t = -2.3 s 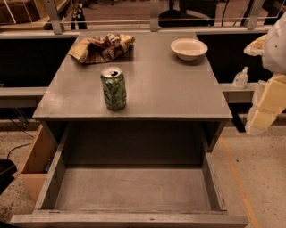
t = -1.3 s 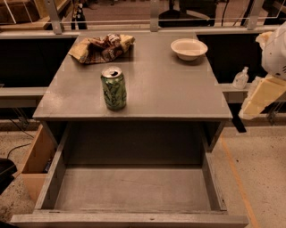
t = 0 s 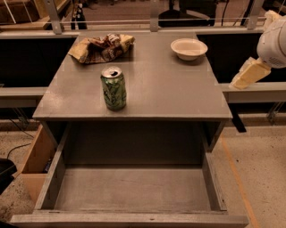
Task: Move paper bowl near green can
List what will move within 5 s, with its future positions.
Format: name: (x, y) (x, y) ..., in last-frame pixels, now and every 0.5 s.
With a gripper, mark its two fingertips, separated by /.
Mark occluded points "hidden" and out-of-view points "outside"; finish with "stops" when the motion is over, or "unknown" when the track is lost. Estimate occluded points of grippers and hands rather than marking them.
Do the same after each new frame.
white paper bowl: (189, 49) (189, 49) (189, 49) (189, 49) (189, 49) (189, 49) (189, 47) (189, 45) (191, 42) (193, 39) (194, 33)
robot gripper: (231, 86)/(267, 13) (216, 77)/(254, 8) (206, 70)/(243, 8) (198, 64)/(234, 9) (192, 63)/(228, 14) (190, 62)/(225, 17) (190, 58)/(217, 22) (190, 53)/(206, 30) (193, 44)/(196, 39) (192, 44)/(195, 40) (193, 38)/(196, 35)

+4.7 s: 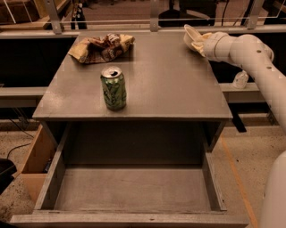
white paper bowl: (194, 38) (195, 30) (195, 21) (202, 11) (205, 14) (202, 26) (196, 47) (193, 50) (185, 60) (176, 71) (170, 80)
robot gripper: (192, 44)/(195, 41) (194, 36)/(196, 32) (195, 28)/(198, 24) (203, 18)/(205, 14) (208, 21)/(211, 15) (209, 32)/(211, 26) (205, 49)/(206, 44) (202, 53)/(204, 47) (196, 64)/(197, 57) (186, 77)/(187, 69) (180, 88)/(180, 79)

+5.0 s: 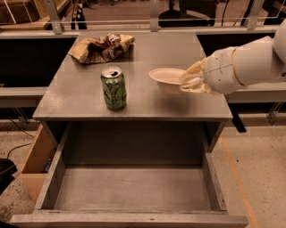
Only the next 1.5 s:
white paper bowl: (170, 80) (166, 90) (164, 94) (163, 94)
robot gripper: (180, 88)/(180, 79) (175, 99)/(174, 90) (172, 103)/(171, 94) (171, 104)/(170, 94)

